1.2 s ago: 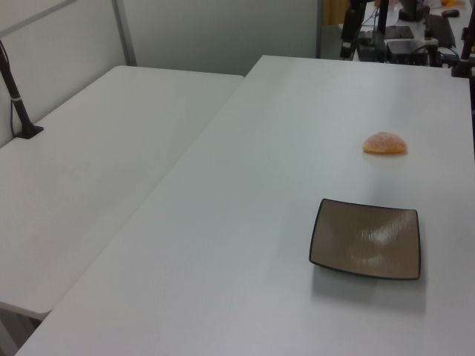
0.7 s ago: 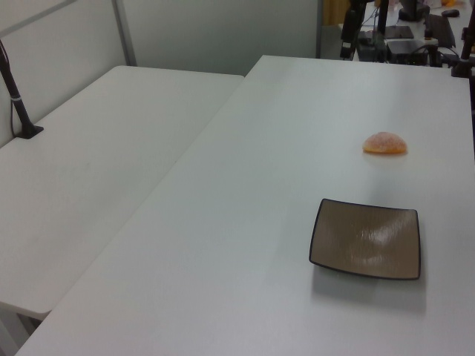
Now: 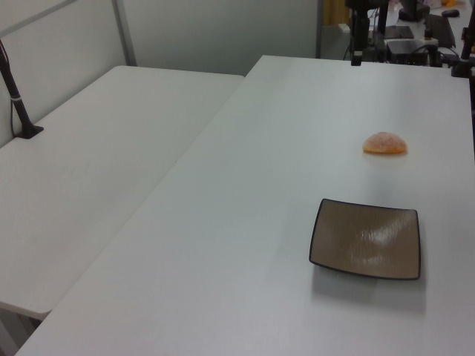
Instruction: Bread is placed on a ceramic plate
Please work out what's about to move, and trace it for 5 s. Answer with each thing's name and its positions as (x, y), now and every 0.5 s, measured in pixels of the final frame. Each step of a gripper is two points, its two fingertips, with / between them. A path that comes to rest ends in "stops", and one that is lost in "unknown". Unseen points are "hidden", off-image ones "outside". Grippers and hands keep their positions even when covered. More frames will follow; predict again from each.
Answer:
golden bread piece: (385, 144) (385, 144) (385, 144) (385, 144) (385, 144) (385, 144) (384, 143) (385, 126) (378, 84) (379, 84) (376, 113)
black robot gripper: (356, 65)/(372, 47) (374, 69)/(363, 52) (380, 102)/(371, 81) (385, 130)/(381, 109) (389, 143)/(385, 124) (390, 151)/(386, 133) (388, 147)/(387, 138) (389, 131)/(387, 122) (382, 89)/(379, 81) (384, 90)/(379, 81) (381, 119)/(377, 110)

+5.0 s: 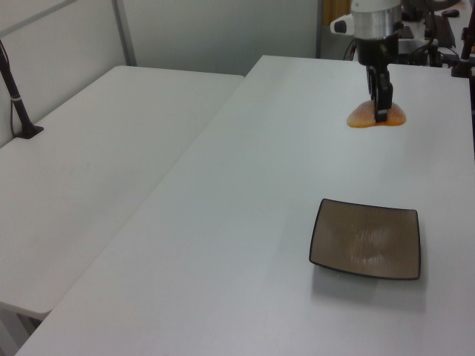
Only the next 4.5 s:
golden bread piece: (376, 115) (361, 171) (361, 221) (365, 239) stops
black robot gripper: (381, 121)/(377, 111) (365, 178)/(361, 167) (364, 227)/(361, 215) (368, 247)/(365, 235) (367, 254)/(363, 230) (355, 225)/(356, 195) (345, 156)/(355, 131) (349, 95)/(367, 76) (358, 68)/(376, 52) (363, 64)/(377, 47)

